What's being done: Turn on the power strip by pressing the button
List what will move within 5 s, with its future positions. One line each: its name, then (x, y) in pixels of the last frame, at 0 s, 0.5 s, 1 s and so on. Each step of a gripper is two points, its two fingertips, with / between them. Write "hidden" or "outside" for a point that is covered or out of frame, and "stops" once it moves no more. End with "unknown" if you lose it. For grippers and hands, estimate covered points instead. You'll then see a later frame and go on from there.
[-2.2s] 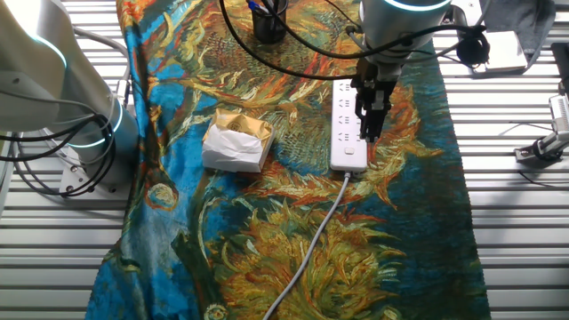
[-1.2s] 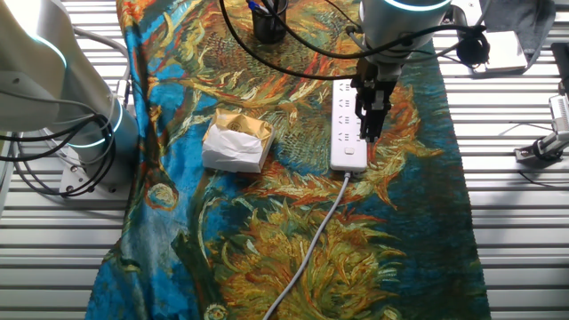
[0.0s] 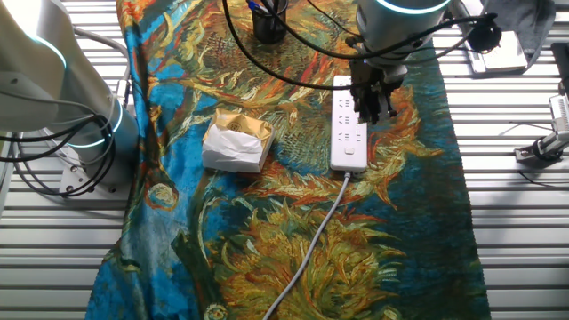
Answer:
gripper: (359, 107)/(365, 124) (362, 116)/(362, 116) (364, 122)/(364, 122) (371, 130)/(371, 130) (376, 137)/(376, 137) (374, 143)/(374, 143) (370, 148)/(370, 148) (368, 147)/(368, 147) stops

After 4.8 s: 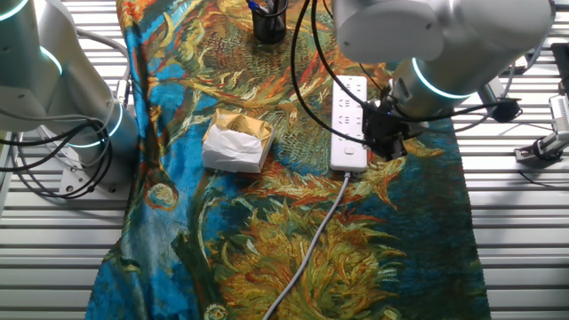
gripper: (367, 146)/(367, 146) (362, 146)/(362, 146) (358, 151)/(358, 151) (352, 153)/(352, 153) stops

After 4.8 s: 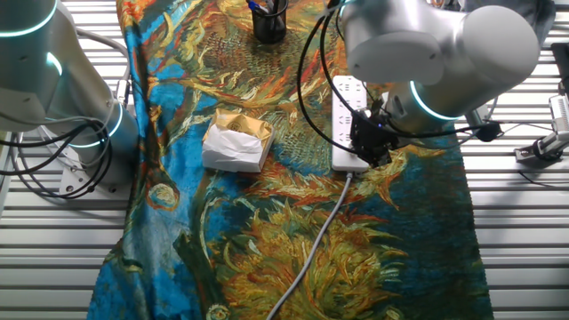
gripper: (353, 151)/(353, 151) (352, 150)/(352, 150) (351, 150)/(351, 150) (350, 149)/(351, 149) (351, 148)/(351, 149) (351, 148)/(351, 149) (351, 148)/(351, 149) (345, 127)/(351, 146) (346, 118)/(355, 145) (348, 123)/(357, 149) (348, 124)/(356, 150)

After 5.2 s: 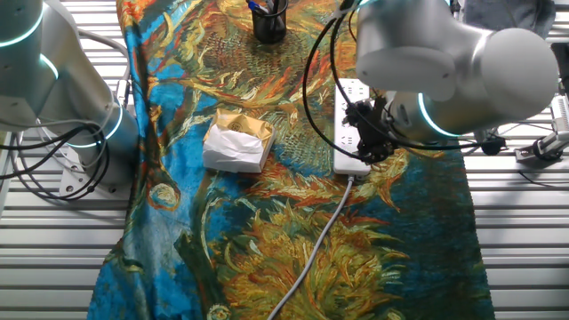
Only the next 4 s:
gripper: (347, 125)/(355, 151) (346, 127)/(354, 153) (345, 127)/(353, 153) (343, 128)/(351, 154) (343, 129)/(352, 154) (341, 123)/(349, 149) (342, 124)/(349, 147) (347, 132)/(349, 138) (350, 135)/(350, 135)

